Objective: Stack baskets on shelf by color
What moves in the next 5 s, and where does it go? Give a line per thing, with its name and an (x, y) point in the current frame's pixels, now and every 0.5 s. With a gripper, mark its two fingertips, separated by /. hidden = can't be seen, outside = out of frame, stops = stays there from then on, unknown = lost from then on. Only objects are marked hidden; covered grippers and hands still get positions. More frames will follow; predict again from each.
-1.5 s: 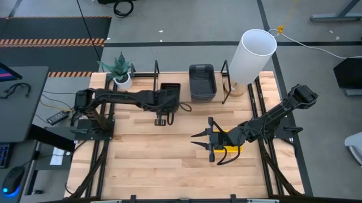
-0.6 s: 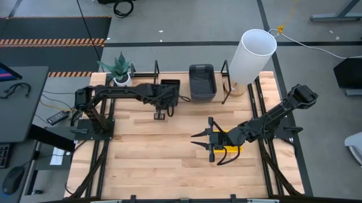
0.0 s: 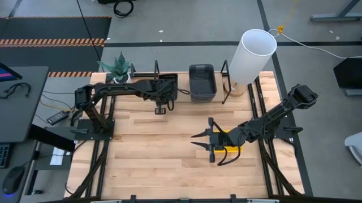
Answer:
stack of gray baskets: (203, 83) (203, 83) (203, 83) (204, 83) (208, 82) (210, 82) stops
robot's left gripper: (165, 99)/(165, 101) (167, 97)/(167, 102) (183, 89)/(184, 93) (190, 87)/(190, 89) (194, 85)/(194, 87) (197, 87)/(197, 89) (187, 101)/(187, 102) (176, 128)/(176, 129) (162, 124)/(162, 124) (157, 124)/(157, 124) (151, 121)/(151, 121)
robot's right gripper: (191, 142)/(191, 137) (195, 144)/(195, 139) (199, 141)/(199, 137) (201, 142)/(201, 138) (201, 140)/(202, 137) (203, 141)/(204, 137) (201, 135)/(202, 132) (198, 133)/(198, 131) (210, 141)/(211, 140) (209, 141)/(215, 136) (209, 142)/(216, 137)

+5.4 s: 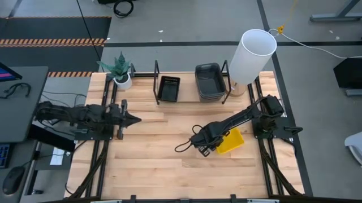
yellow basket: (228, 140) (203, 134) (188, 109) (185, 90) (188, 85) (189, 82) (189, 85) (188, 89) stops
robot's right gripper: (214, 147)/(216, 145) (198, 150)/(198, 150) (185, 127)/(185, 127) (184, 100)/(184, 100) (188, 89)/(188, 89) (186, 97)/(186, 97) (186, 103)/(187, 103) (186, 102)/(186, 100) (186, 100)/(187, 95) (184, 103)/(186, 97) (188, 114)/(189, 108)

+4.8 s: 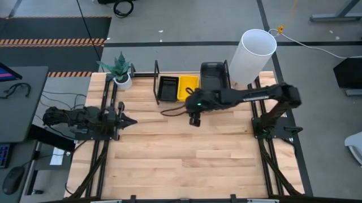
robot's right gripper: (185, 112)/(187, 106) (199, 115)/(199, 109) (216, 111)/(216, 106) (220, 108)/(220, 105) (222, 105)/(221, 103) (222, 101)/(222, 99) stops

